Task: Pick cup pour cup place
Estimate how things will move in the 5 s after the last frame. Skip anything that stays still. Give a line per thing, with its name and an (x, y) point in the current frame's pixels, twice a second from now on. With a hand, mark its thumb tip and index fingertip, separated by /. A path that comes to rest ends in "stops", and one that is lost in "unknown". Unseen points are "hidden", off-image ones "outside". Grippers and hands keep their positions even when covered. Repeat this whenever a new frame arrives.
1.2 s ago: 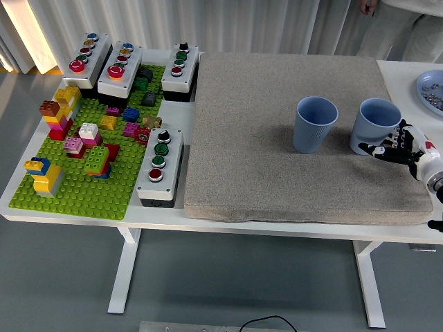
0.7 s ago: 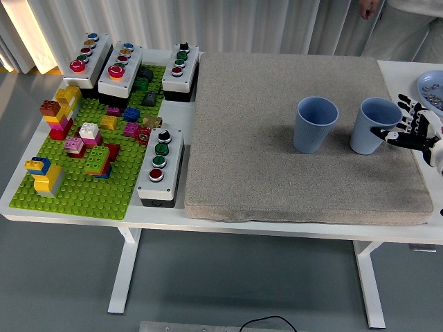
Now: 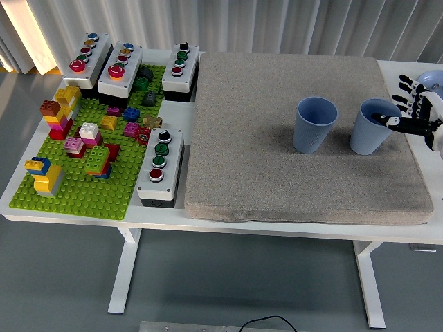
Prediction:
five-fingered robot hand: (372, 116)/(401, 76) (409, 48)/(429, 25) outside outside outside outside outside outside outside (435, 30)/(439, 17) (438, 28)/(442, 15)

